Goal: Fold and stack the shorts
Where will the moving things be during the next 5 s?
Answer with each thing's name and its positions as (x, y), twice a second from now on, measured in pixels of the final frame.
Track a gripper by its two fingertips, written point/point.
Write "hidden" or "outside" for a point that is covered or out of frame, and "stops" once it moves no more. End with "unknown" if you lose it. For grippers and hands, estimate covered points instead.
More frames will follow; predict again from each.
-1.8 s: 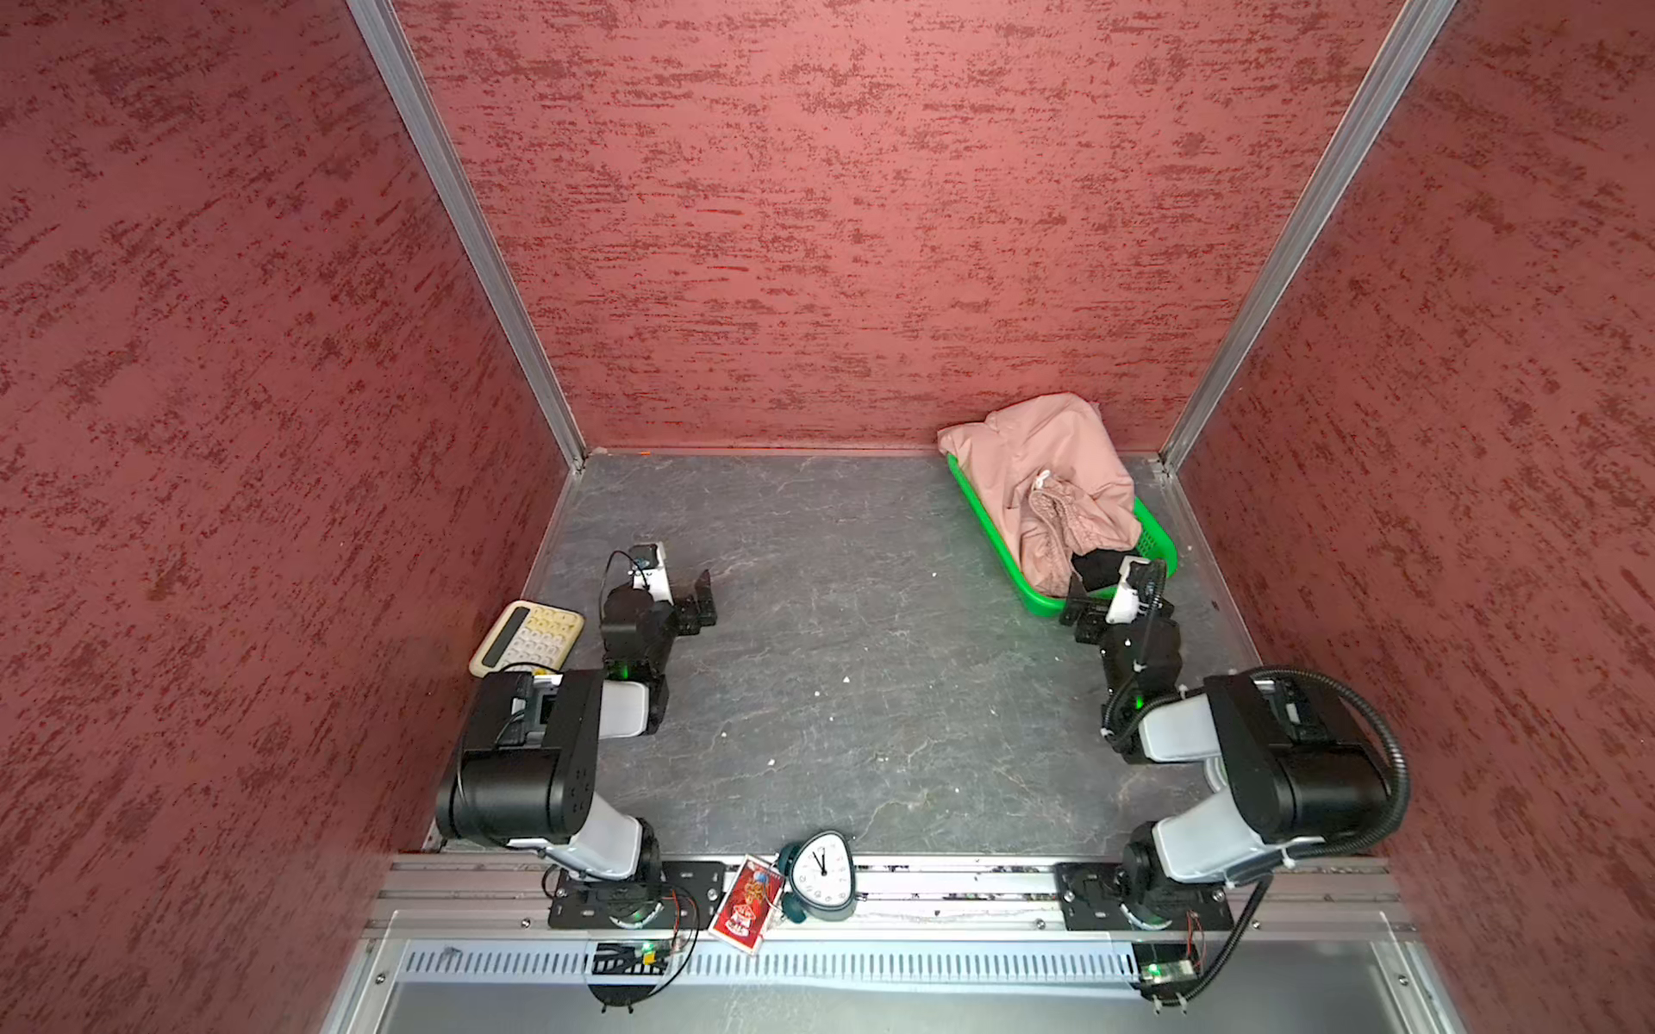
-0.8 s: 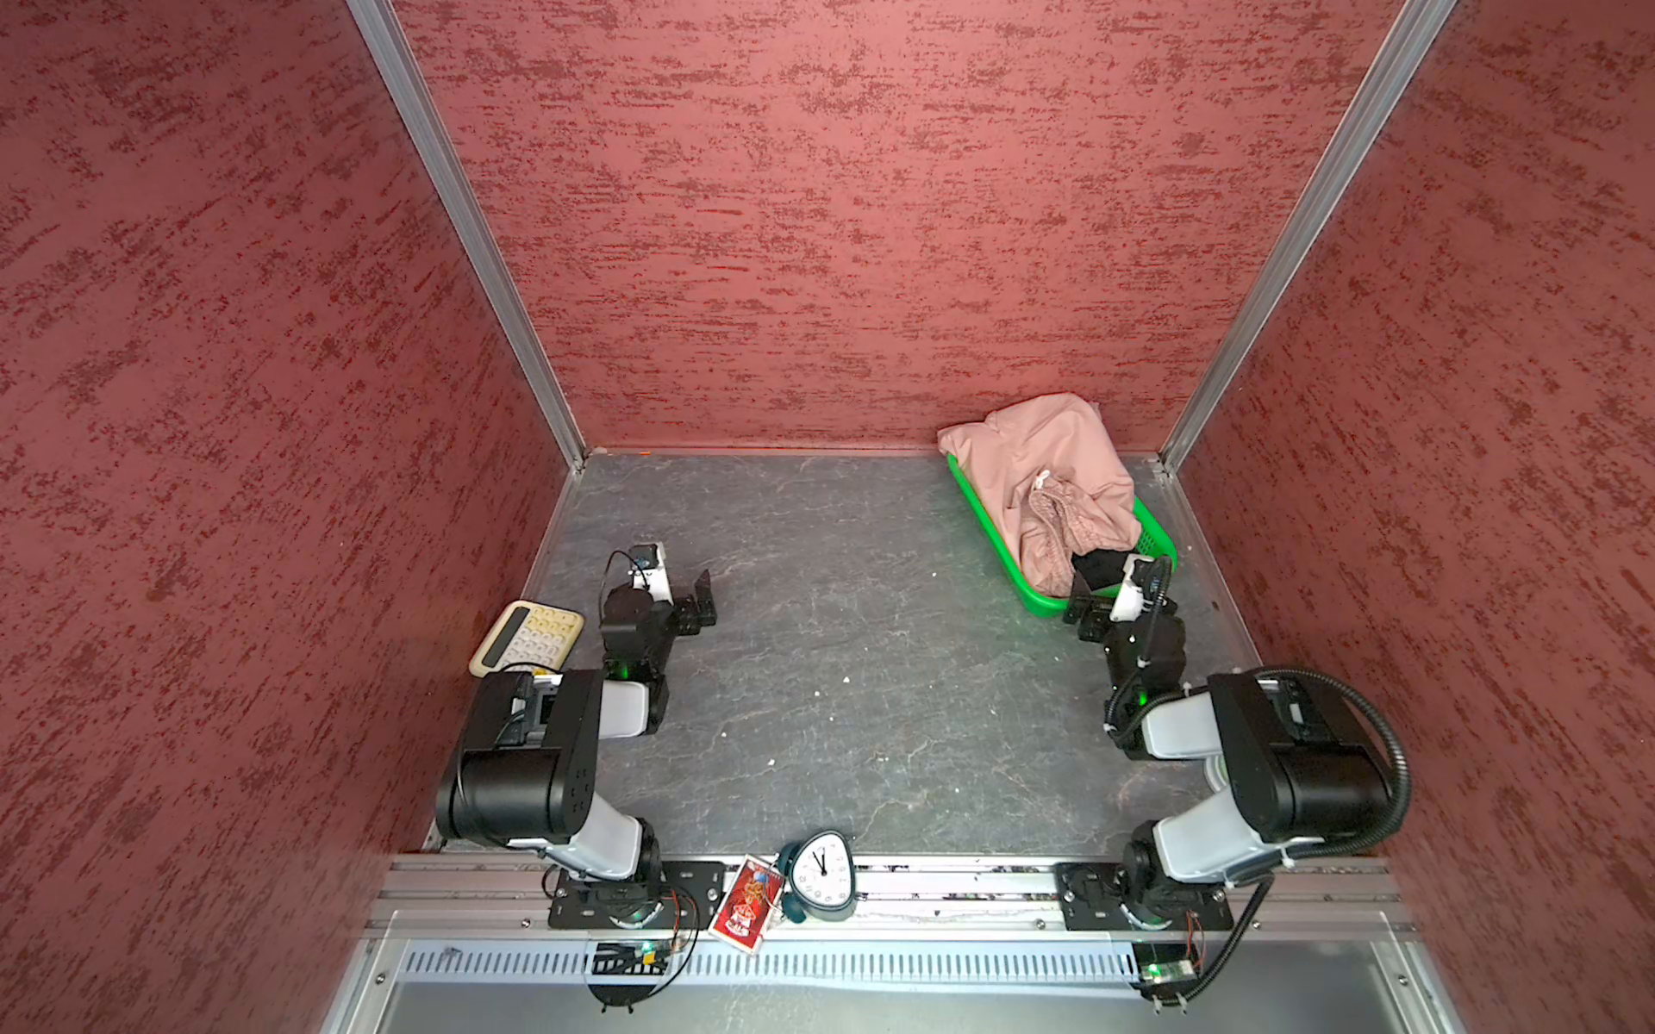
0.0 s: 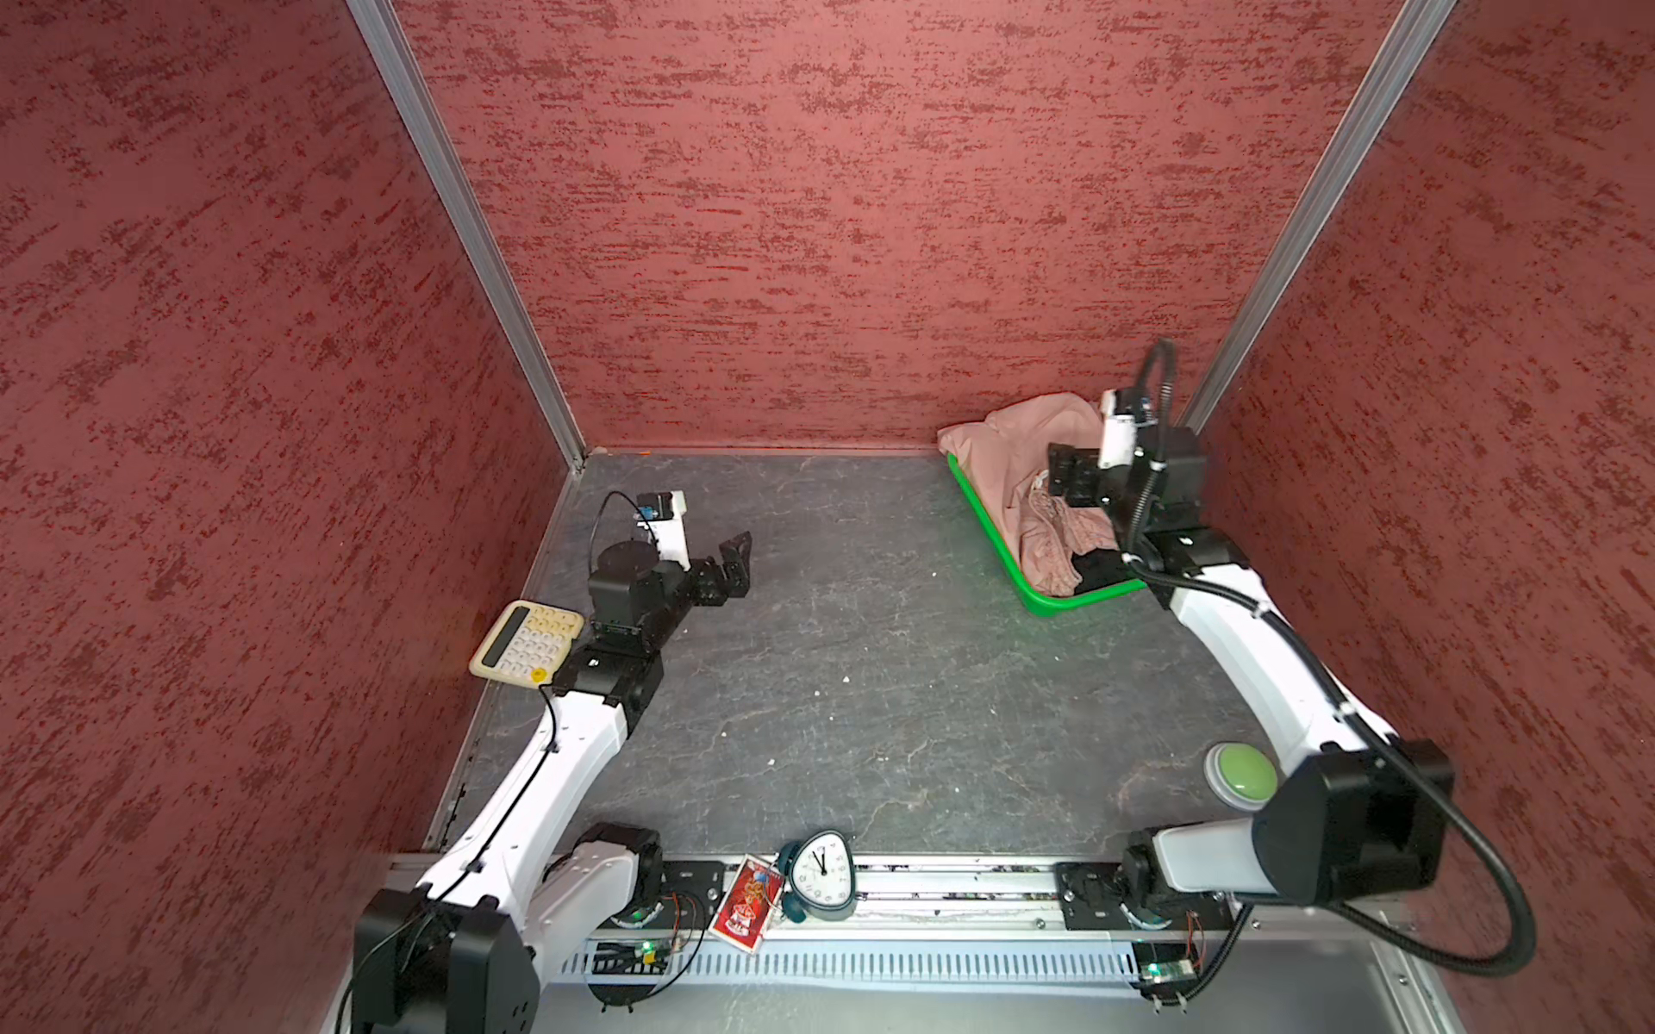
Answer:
pink shorts: (1045, 483) (1045, 483) (1060, 485) (1081, 485) (1106, 484) (1130, 483) (1120, 483) (1120, 483) (1094, 481) (989, 492) (894, 522)
green plastic basket: (1063, 522) (1063, 522) (1071, 524) (1087, 524) (1109, 523) (1130, 522) stops
black shorts: (1065, 512) (1065, 512) (1072, 515) (1087, 516) (1109, 514) (1130, 512) stops
robot's left gripper: (684, 538)/(746, 536) (689, 578)/(752, 577) (690, 586)/(753, 584) (691, 588)/(754, 587) (691, 588)/(754, 587) (691, 591)/(754, 589) (691, 590)/(754, 588) (691, 592)/(754, 591) (692, 592)/(755, 591) (695, 584)/(759, 585) (683, 570)/(750, 574)
robot's right gripper: (1051, 449)/(1109, 448) (970, 532)/(1004, 520) (983, 529)/(997, 524) (1004, 516)/(1013, 515) (1047, 510)/(1056, 508) (1039, 494)/(1077, 486) (1102, 503)/(1162, 506) (1106, 515)/(1136, 517) (1137, 434)/(1139, 435) (1095, 300)/(1096, 300) (913, 442)/(915, 441)

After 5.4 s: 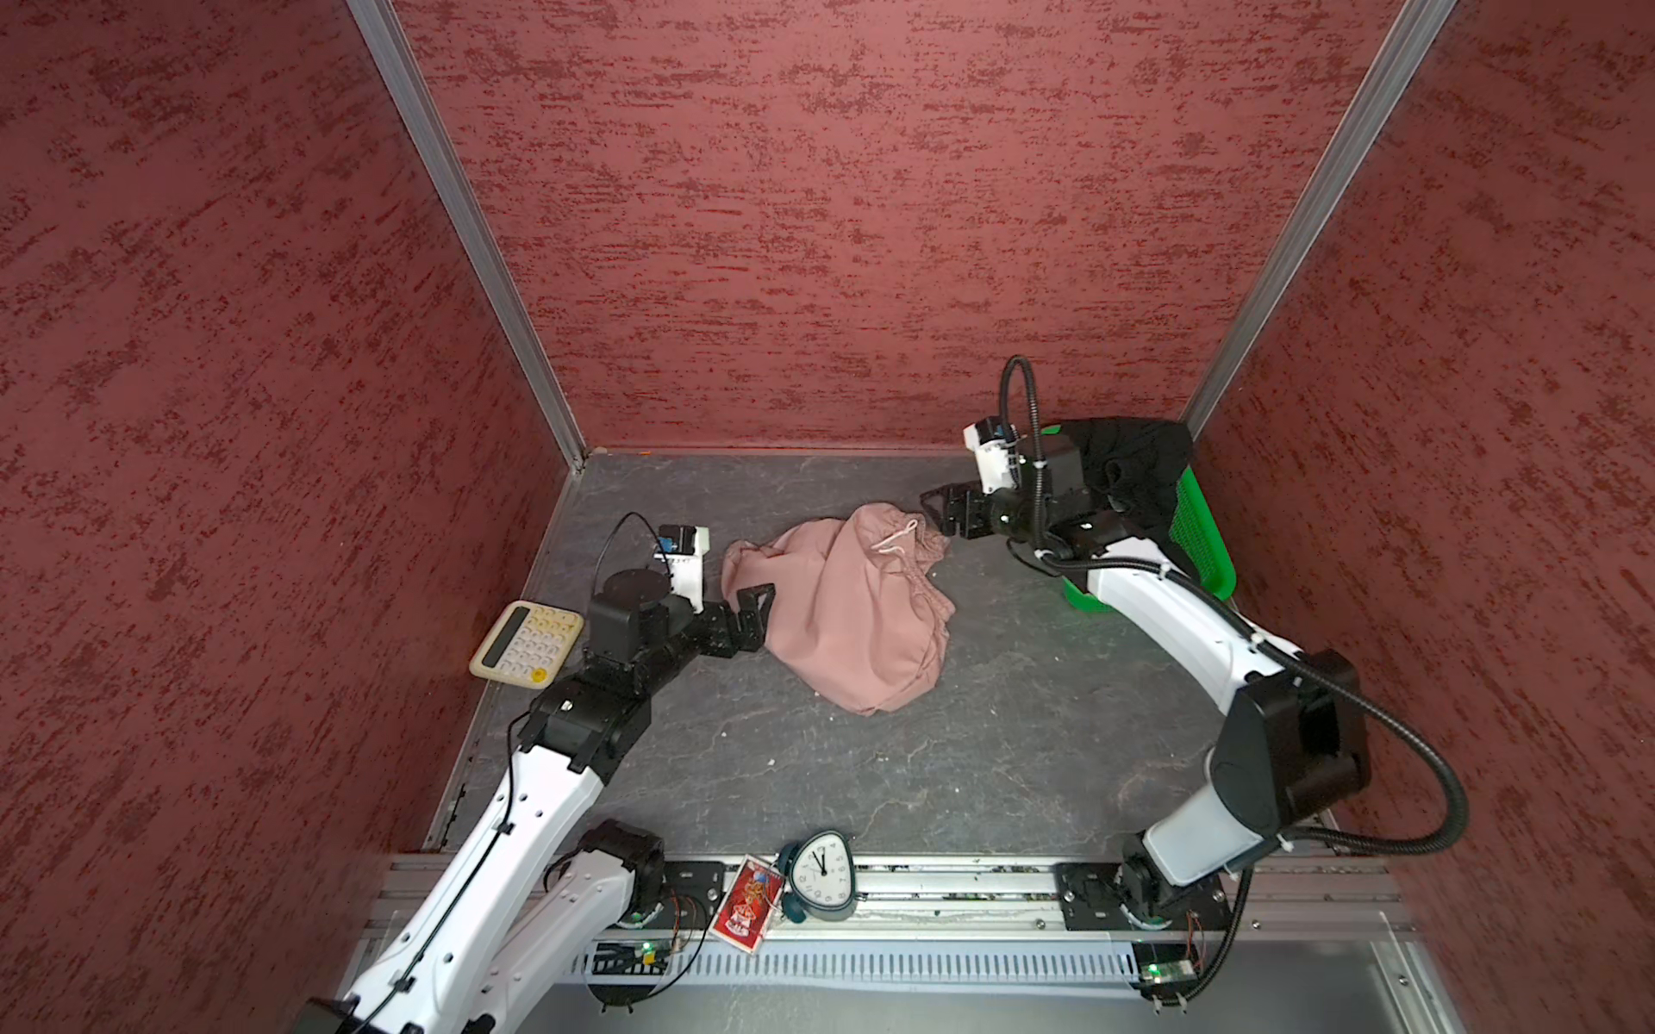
pink shorts: (848, 602) (848, 602) (848, 602) (838, 600) (813, 600) (797, 606) (791, 606) (789, 606) (797, 609) stops
robot's left gripper: (709, 584)/(772, 589) (874, 598)/(928, 637) (927, 617)/(974, 661) (916, 625)/(932, 638) (812, 581)/(812, 582) (772, 612)/(773, 612) (751, 607)/(752, 607) (747, 586)/(748, 586) (756, 583)/(760, 584) (763, 599)/(783, 604) (751, 600)/(791, 610)
robot's right gripper: (922, 499)/(962, 492) (999, 535)/(1037, 539) (1024, 563)/(1064, 571) (1038, 544)/(1075, 551) (954, 582)/(989, 574) (885, 629)/(917, 605) (902, 595)/(903, 595) (919, 585)/(920, 585) (937, 644)/(937, 644) (912, 681)/(946, 663) (914, 677)/(943, 653)

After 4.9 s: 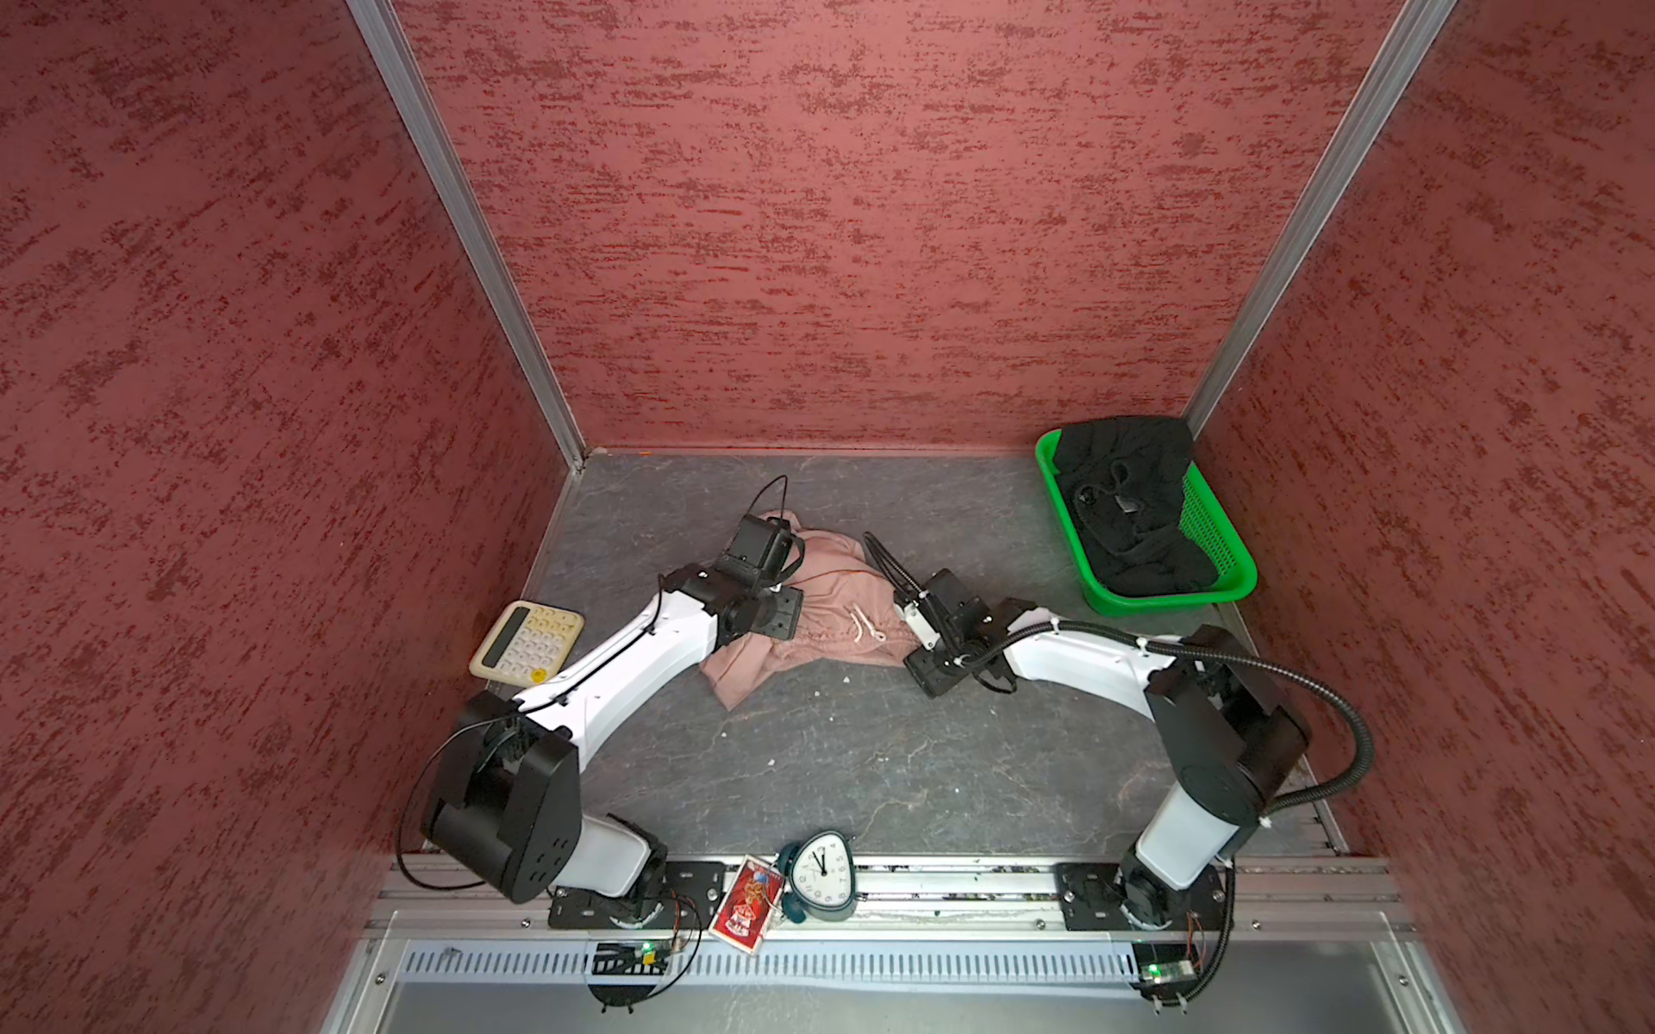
pink shorts: (807, 613) (807, 607) (806, 599) (804, 598) (802, 600) (804, 598) (821, 576) (843, 538) (844, 551) (842, 527) (847, 457)
robot's left gripper: (752, 601)/(792, 611) (751, 620)/(816, 624) (774, 688)/(826, 670) (798, 695)/(847, 672) (787, 715)/(838, 694) (790, 685)/(835, 674) (804, 625)/(806, 625) (761, 458)/(763, 458) (728, 473)/(731, 473) (759, 448)/(761, 447) (744, 339)/(747, 339)
robot's right gripper: (914, 677)/(943, 653) (925, 660)/(927, 659) (930, 648)/(932, 647) (928, 646)/(929, 645) (926, 642)/(927, 642) (921, 641)/(923, 641) (935, 628)/(936, 627) (978, 472)/(980, 471) (999, 483)/(1001, 482) (974, 429)/(975, 429) (976, 352)/(978, 351)

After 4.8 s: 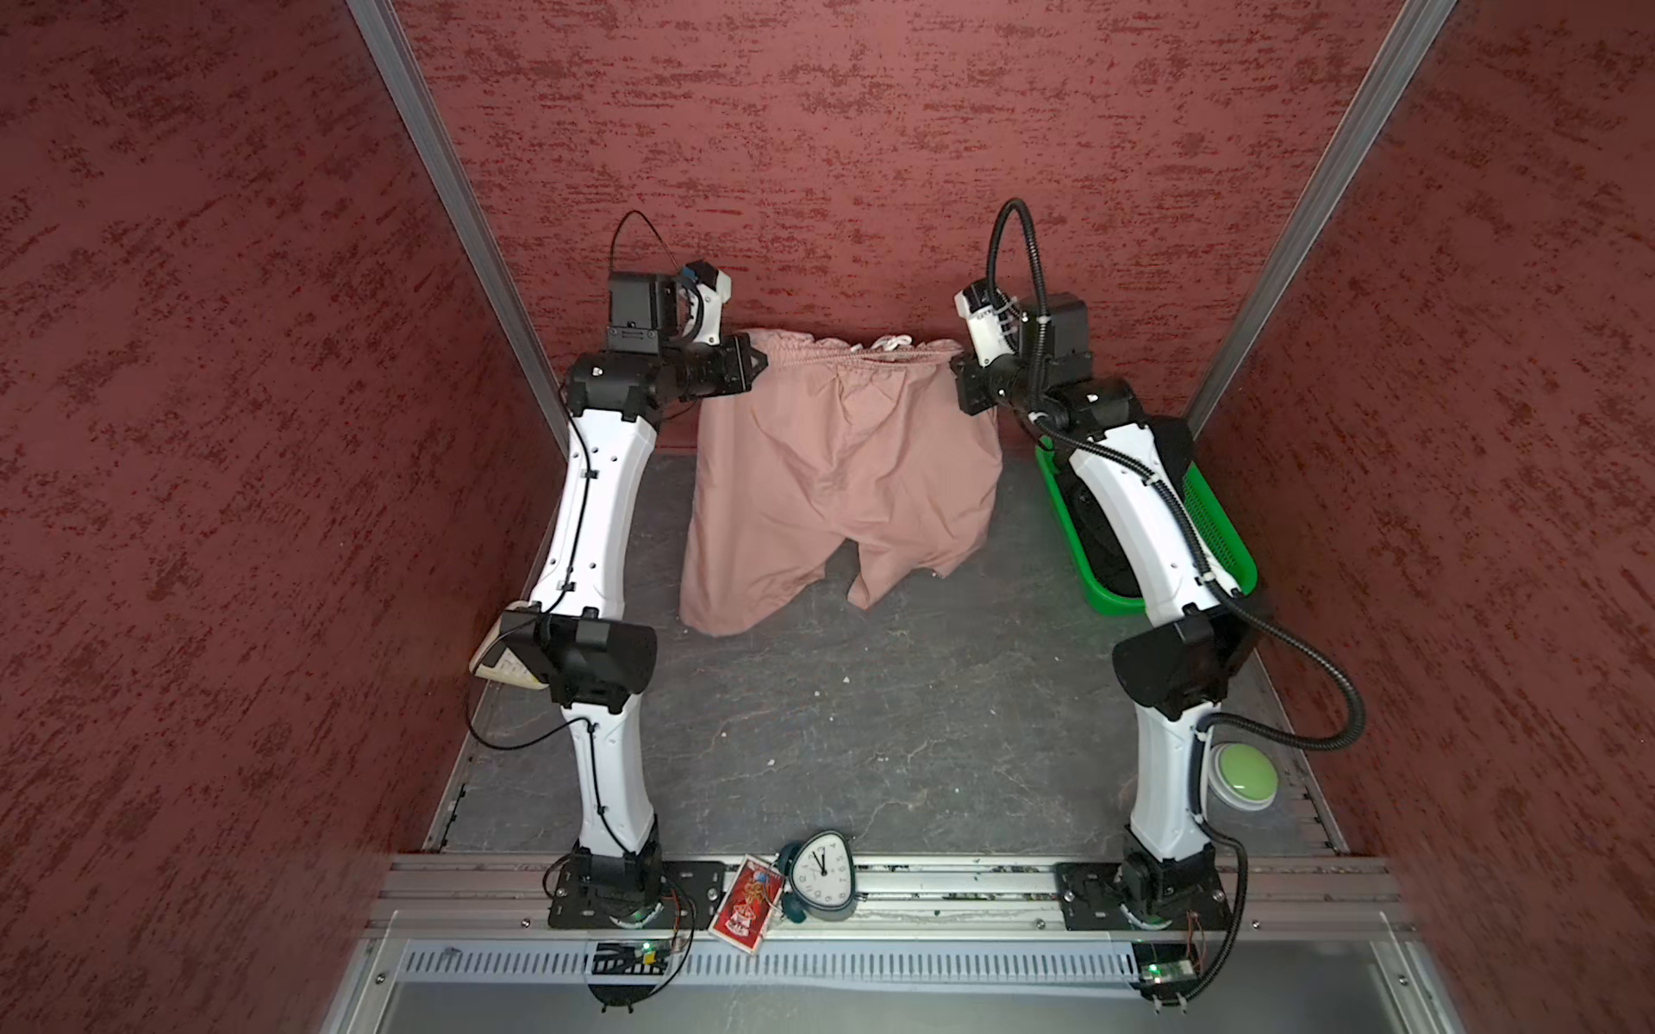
pink shorts: (838, 465) (857, 448) (830, 582) (815, 592) (807, 612) (799, 633) (797, 641) (797, 641) (827, 625) (867, 604) (881, 594)
robot's left gripper: (759, 361)/(761, 361) (746, 444)/(749, 445) (701, 653)/(753, 633) (648, 594)/(713, 563) (651, 606)/(713, 576) (647, 601)/(704, 569) (676, 596)/(727, 565) (660, 580)/(716, 553) (663, 596)/(719, 569) (691, 604)/(748, 580) (702, 633)/(751, 604)
robot's right gripper: (960, 360)/(962, 360) (994, 439)/(995, 438) (978, 609)/(1016, 586) (879, 655)/(907, 630) (797, 723)/(815, 690) (801, 764)/(808, 746) (801, 679)/(814, 657) (782, 576)/(802, 561) (785, 548)/(807, 540) (902, 493)/(927, 499) (872, 569)/(899, 553)

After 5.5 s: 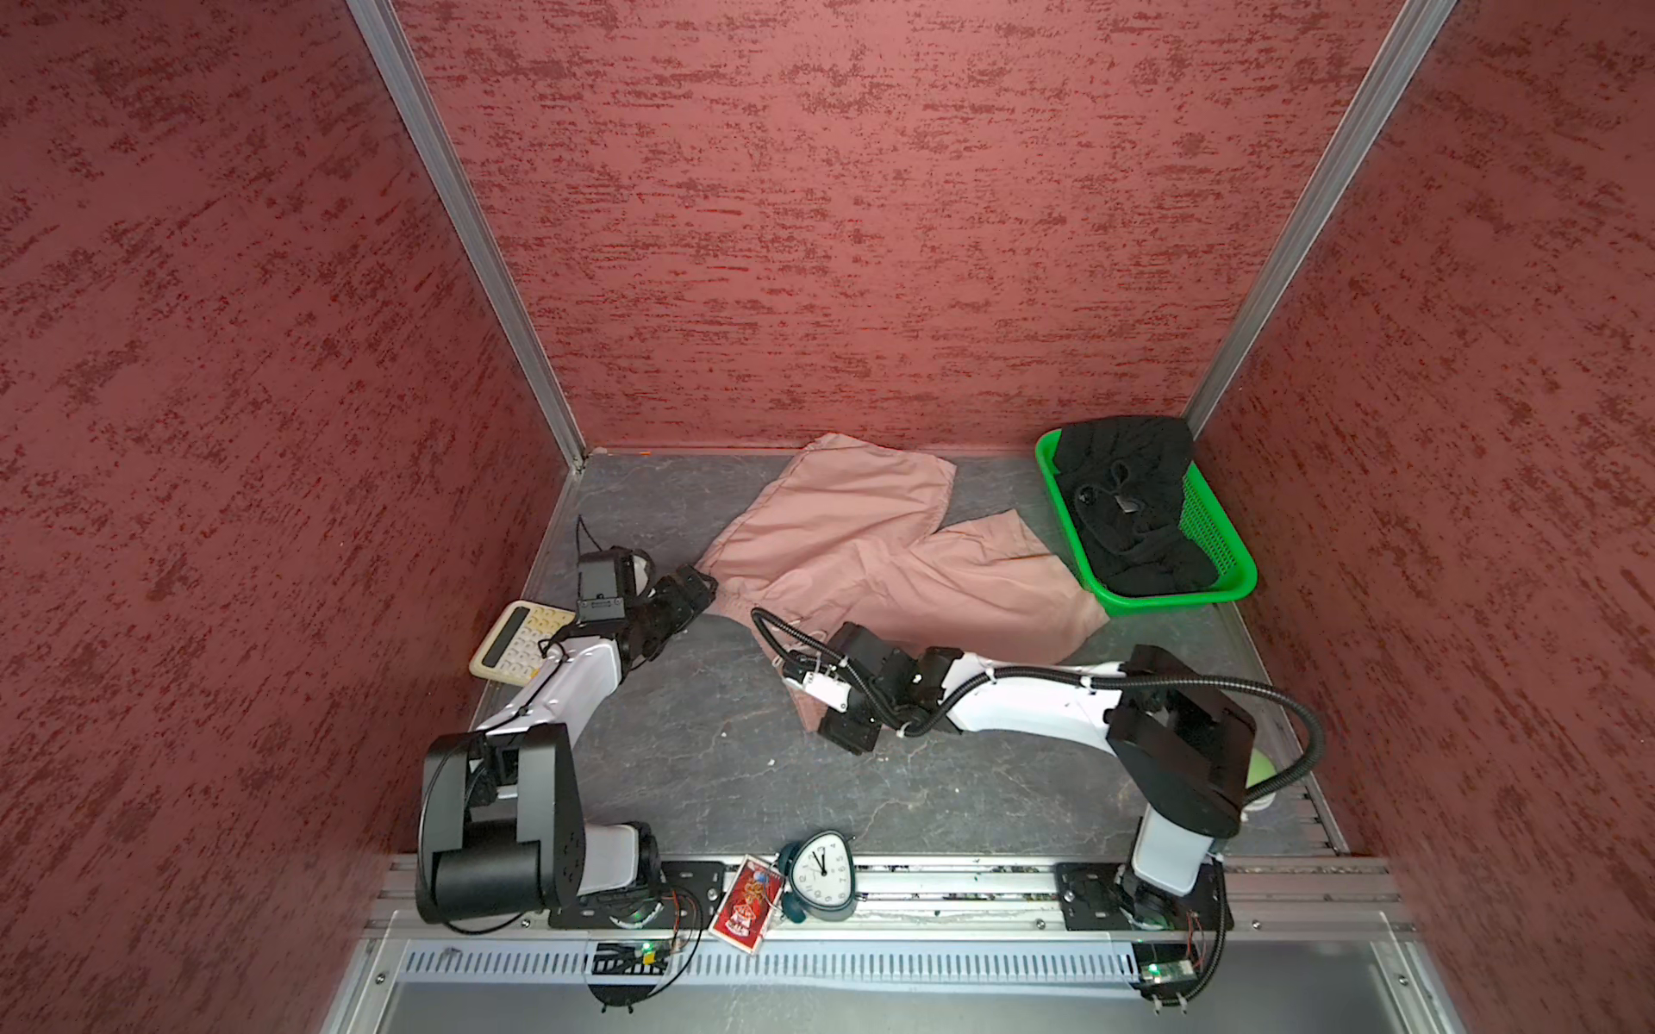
pink shorts: (895, 584) (895, 584) (889, 587) (883, 602) (882, 613) (889, 613) (900, 608) (946, 602) (946, 602) (945, 603) (899, 619)
robot's left gripper: (677, 622)/(716, 583) (693, 623)/(723, 586) (712, 593)/(716, 588) (695, 526)/(698, 524) (664, 595)/(708, 560) (678, 616)/(722, 582) (688, 629)/(734, 596) (706, 641)/(754, 611) (767, 708)/(811, 680) (810, 700)/(822, 690) (740, 686)/(740, 685)
robot's right gripper: (824, 731)/(840, 692) (822, 730)/(827, 716) (814, 724)/(814, 723) (807, 750)/(813, 728) (778, 602)/(802, 576) (798, 519)/(827, 512) (867, 502)/(895, 506) (940, 501)/(968, 509) (937, 516)/(967, 516) (953, 562)/(983, 561) (957, 575)/(988, 573)

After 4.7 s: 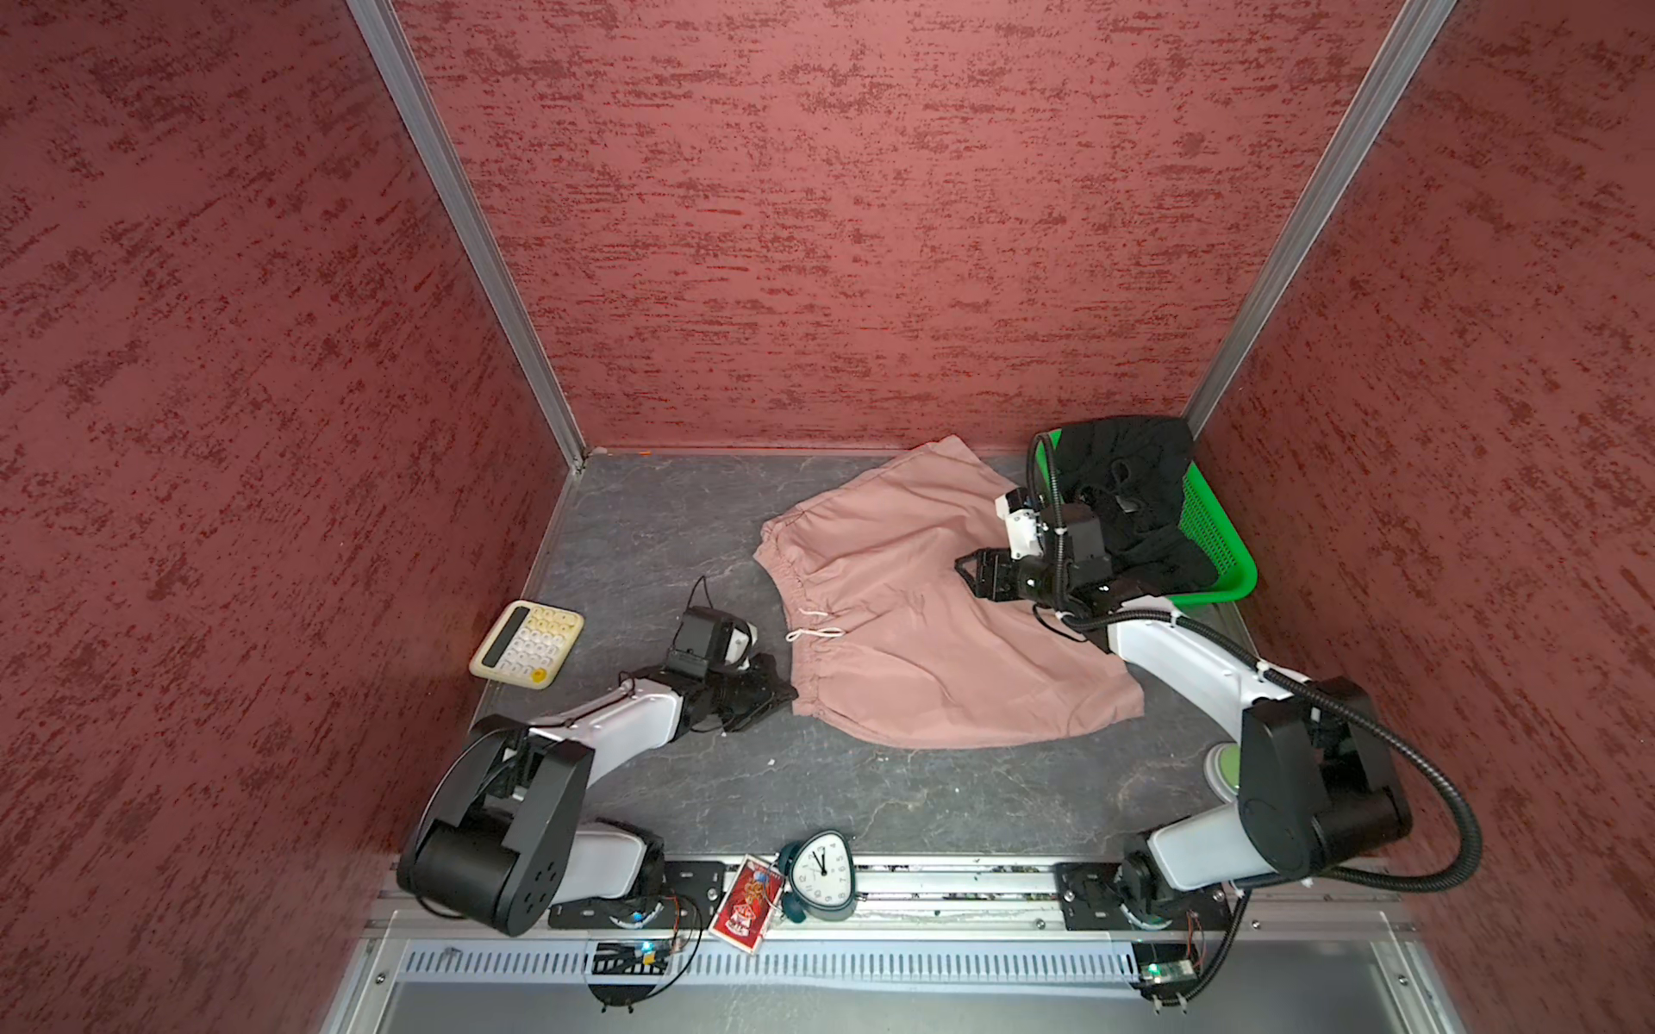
pink shorts: (941, 605) (895, 620) (895, 620) (895, 620) (895, 620) (895, 619) (892, 609) (885, 587) (904, 604) (898, 613) (885, 600)
robot's left gripper: (795, 696)/(797, 695) (732, 705)/(743, 693) (723, 756)/(764, 709) (728, 754)/(760, 706) (734, 753)/(771, 712) (733, 726)/(763, 695) (746, 710)/(747, 709) (714, 656)/(716, 655) (713, 646)/(715, 645) (719, 697)/(720, 696) (713, 683)/(715, 681)
robot's right gripper: (954, 565)/(985, 562) (957, 585)/(991, 582) (1018, 642)/(1059, 657) (1046, 747)/(1087, 780) (1058, 749)/(1064, 756) (1063, 740)/(1063, 740) (1061, 709)/(1062, 709) (1094, 634)/(1094, 634) (1126, 590)/(1126, 590) (1063, 521)/(1063, 521) (1035, 474)/(1035, 474)

